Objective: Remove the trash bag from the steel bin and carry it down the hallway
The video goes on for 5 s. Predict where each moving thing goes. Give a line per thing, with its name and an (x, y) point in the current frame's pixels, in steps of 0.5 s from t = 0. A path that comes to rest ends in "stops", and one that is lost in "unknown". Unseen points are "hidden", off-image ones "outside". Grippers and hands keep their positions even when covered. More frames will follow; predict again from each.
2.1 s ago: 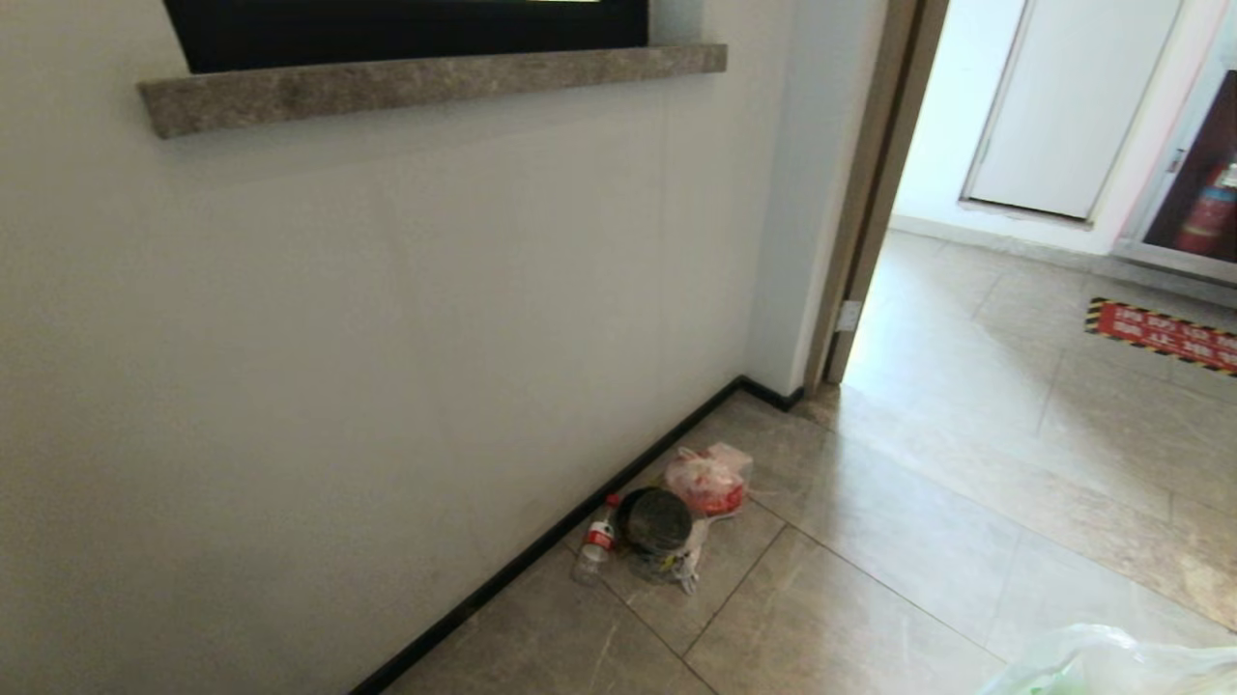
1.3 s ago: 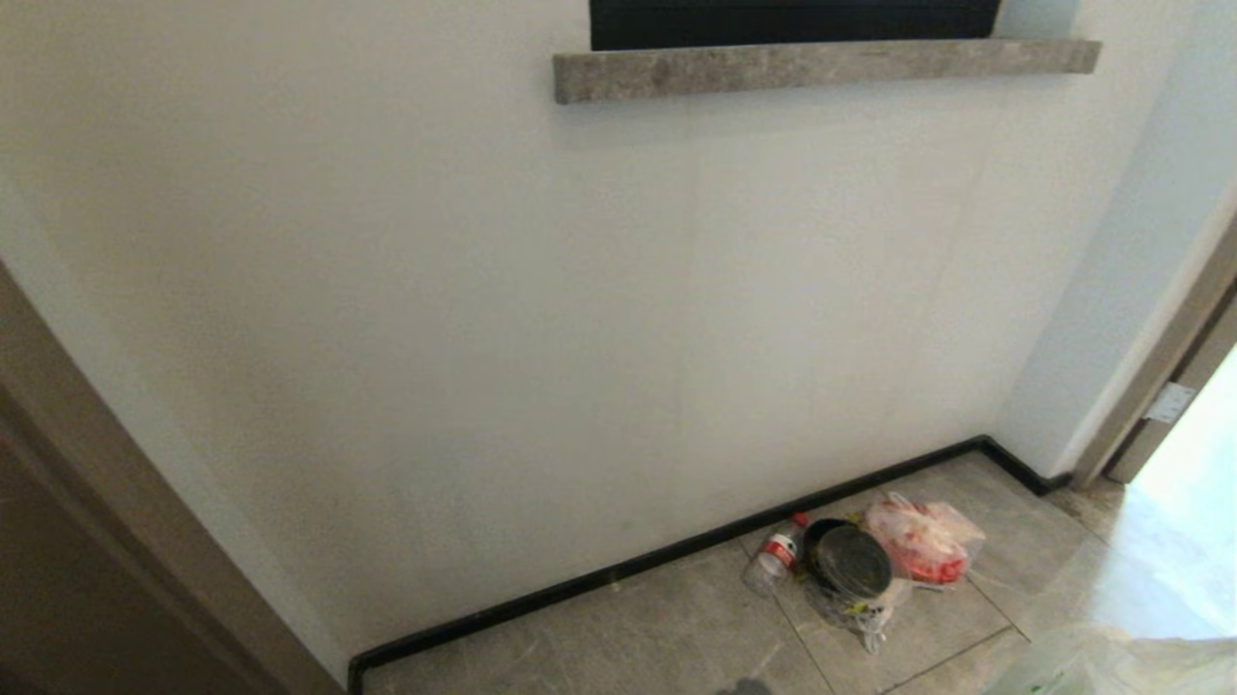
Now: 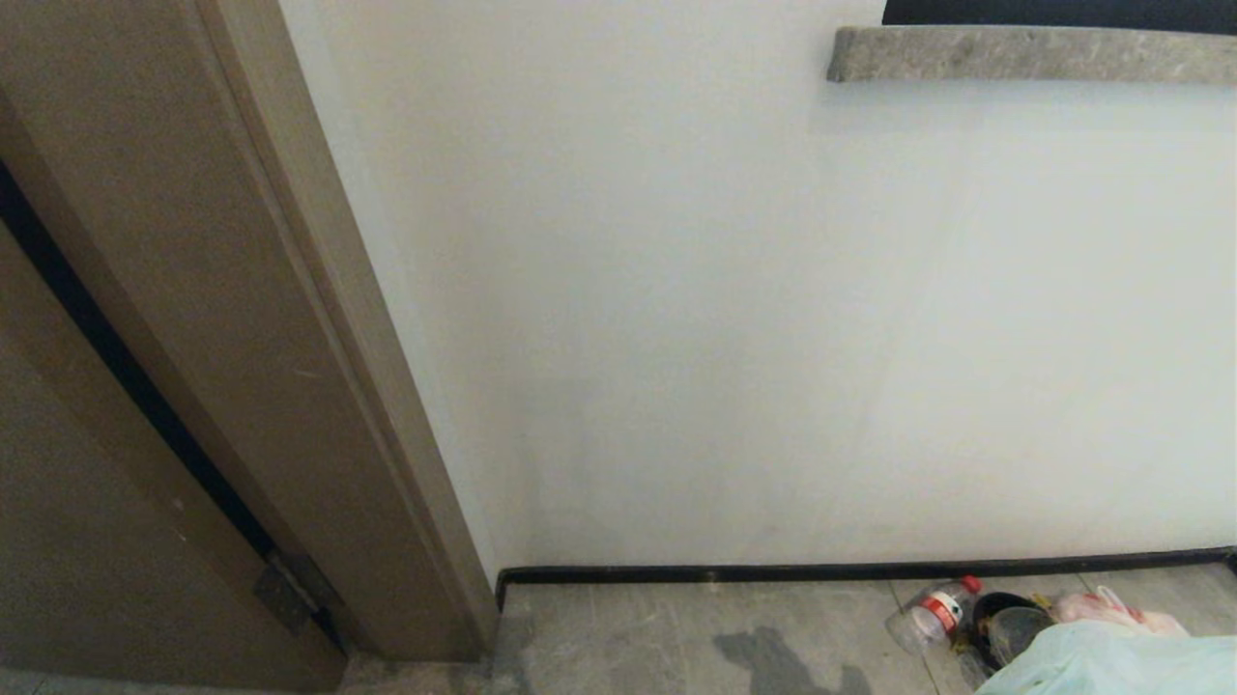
white plastic trash bag with green print: (1109, 664) (1102, 663) (1091, 660) (1073, 655) (1030, 657) (982, 660) (901, 641) (830, 630) (827, 645) stops

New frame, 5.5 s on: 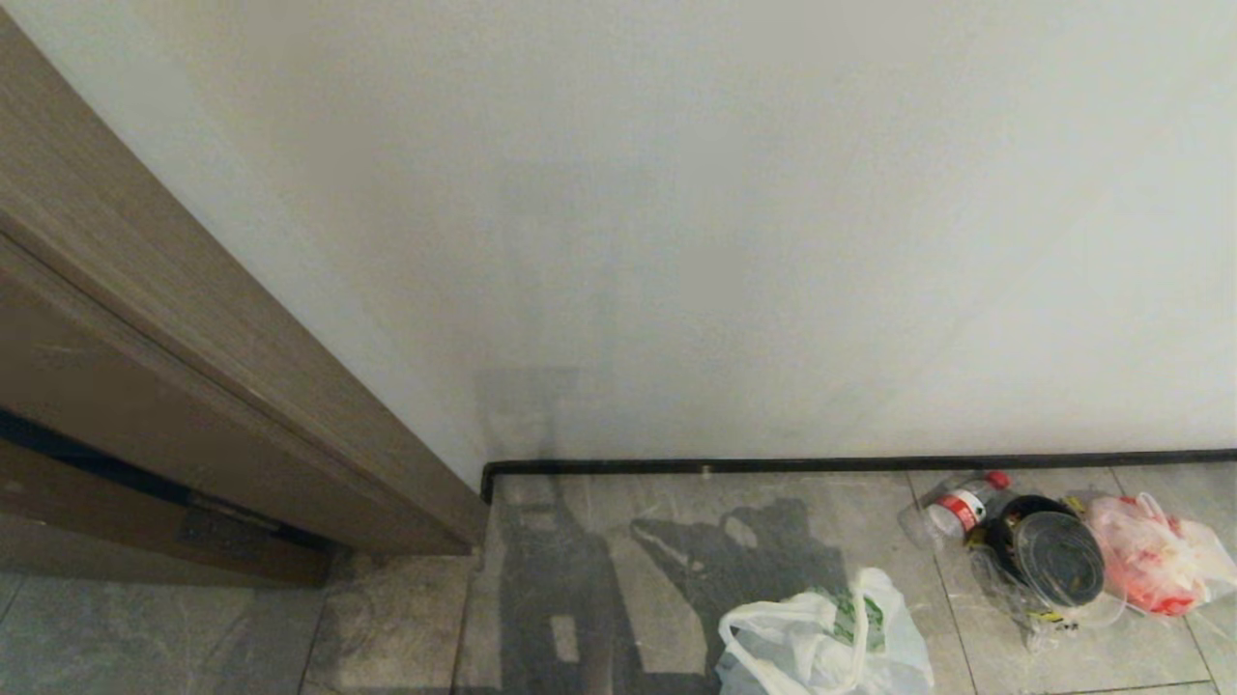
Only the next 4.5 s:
white plastic trash bag with green print: (827, 645) (827, 645) (827, 645) (827, 645) (827, 645) (821, 647) (813, 651) (806, 656) (799, 661) (798, 664)

